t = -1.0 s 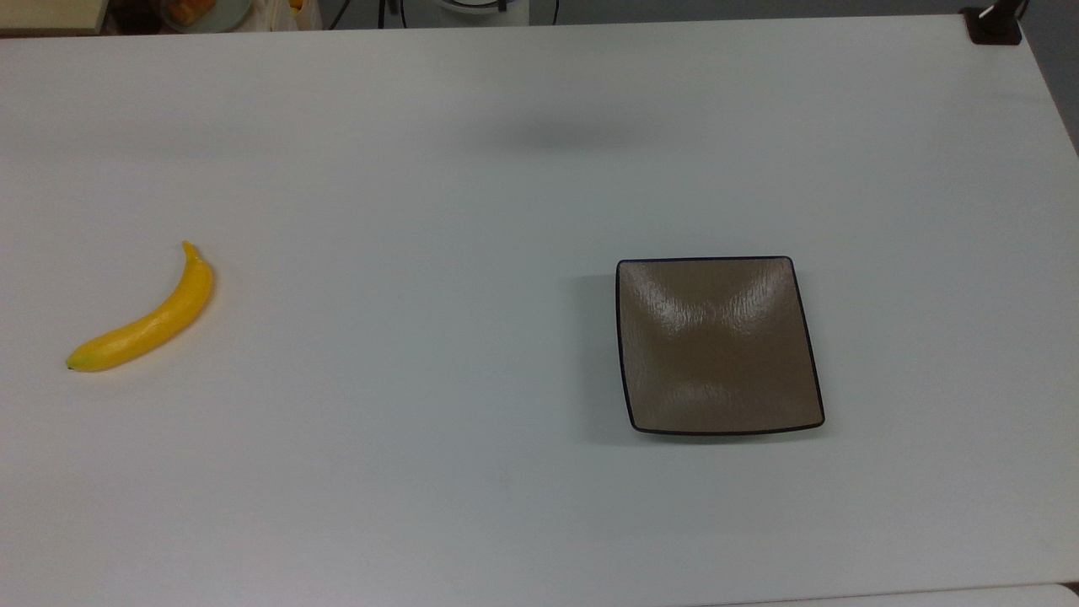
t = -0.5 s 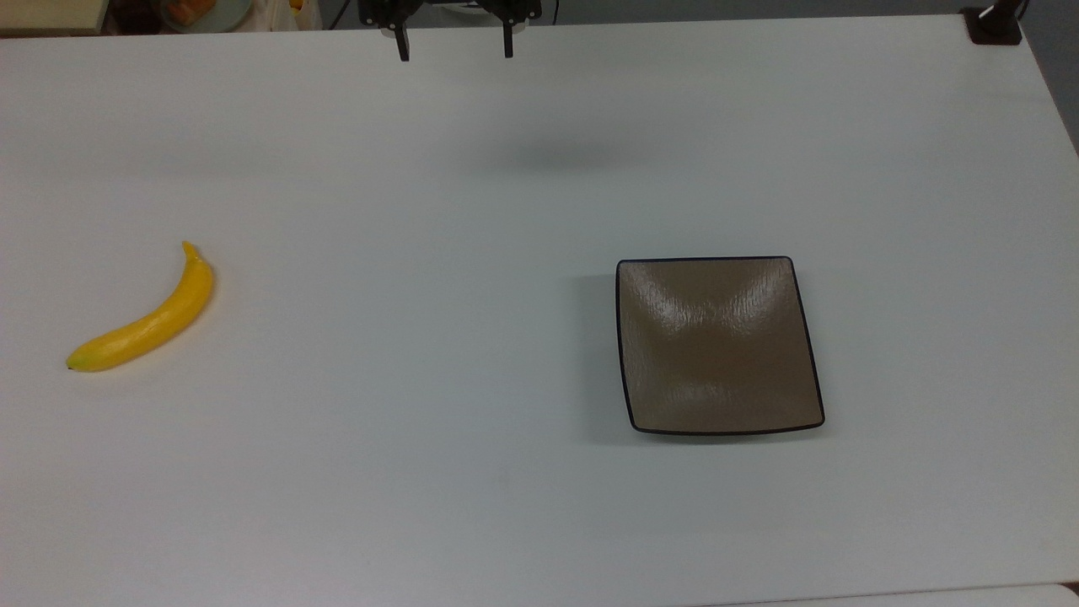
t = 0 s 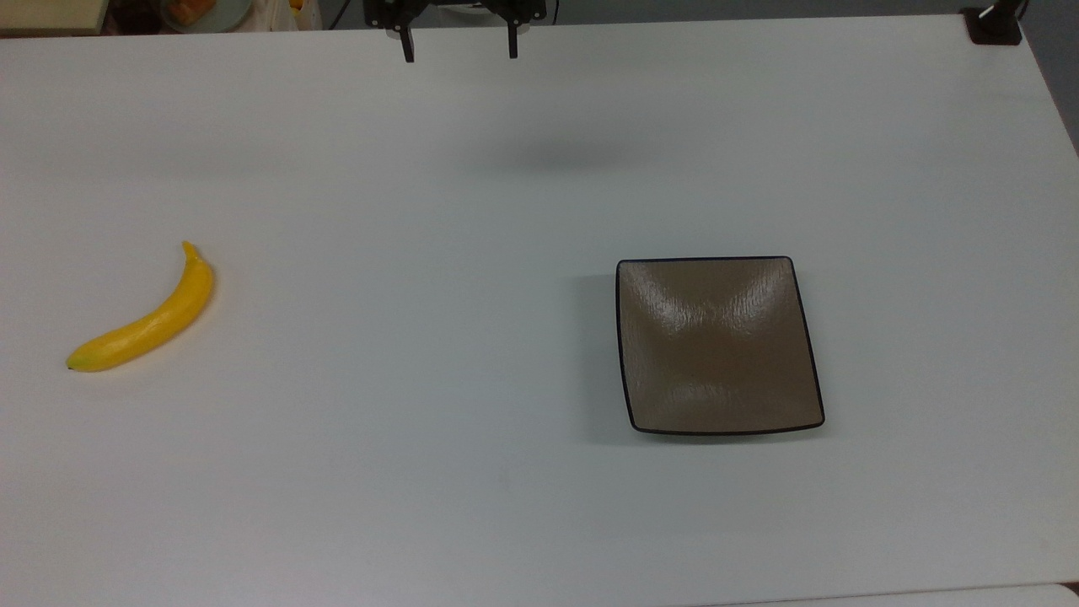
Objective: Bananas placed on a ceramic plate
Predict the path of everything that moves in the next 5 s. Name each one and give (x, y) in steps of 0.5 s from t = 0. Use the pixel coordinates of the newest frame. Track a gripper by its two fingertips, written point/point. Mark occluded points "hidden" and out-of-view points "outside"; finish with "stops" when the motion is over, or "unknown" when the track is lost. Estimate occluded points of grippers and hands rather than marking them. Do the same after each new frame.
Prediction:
yellow banana: (164, 320) (164, 320) (164, 320) (164, 320) (164, 320) (164, 320) (164, 320) (164, 320) (157, 316) (138, 303) (222, 232)
gripper: (415, 56)/(509, 53) (417, 59)/(511, 56) (320, 59)/(414, 64) (143, 108)/(229, 127) (85, 196)/(159, 227) (97, 252)/(163, 285) (119, 291)/(179, 325) (131, 304)/(185, 335) (150, 318)/(172, 331) (133, 307)/(154, 319) (209, 223)/(237, 233)

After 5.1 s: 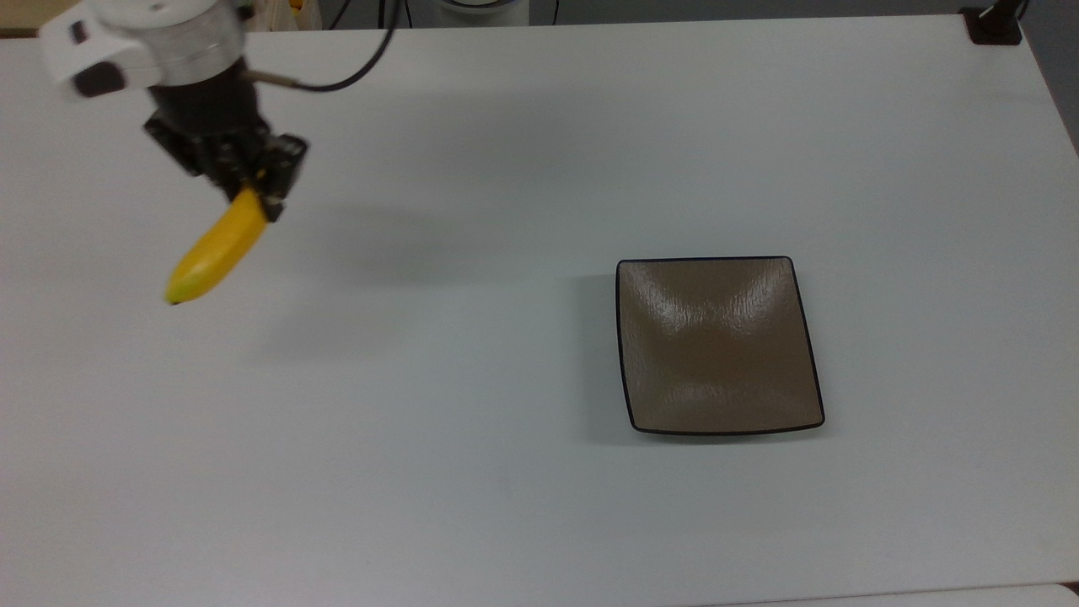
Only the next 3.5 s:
yellow banana: (241, 217) (492, 205) (639, 256) (694, 323) (721, 348) (742, 349) (721, 344) (714, 338)
gripper: (239, 209)/(268, 217) (487, 185)/(517, 191) (647, 243)/(675, 252) (696, 311)/(723, 321) (715, 335)/(741, 344) (710, 321)/(772, 340) (688, 223)/(773, 248) (571, 16)/(658, 48)

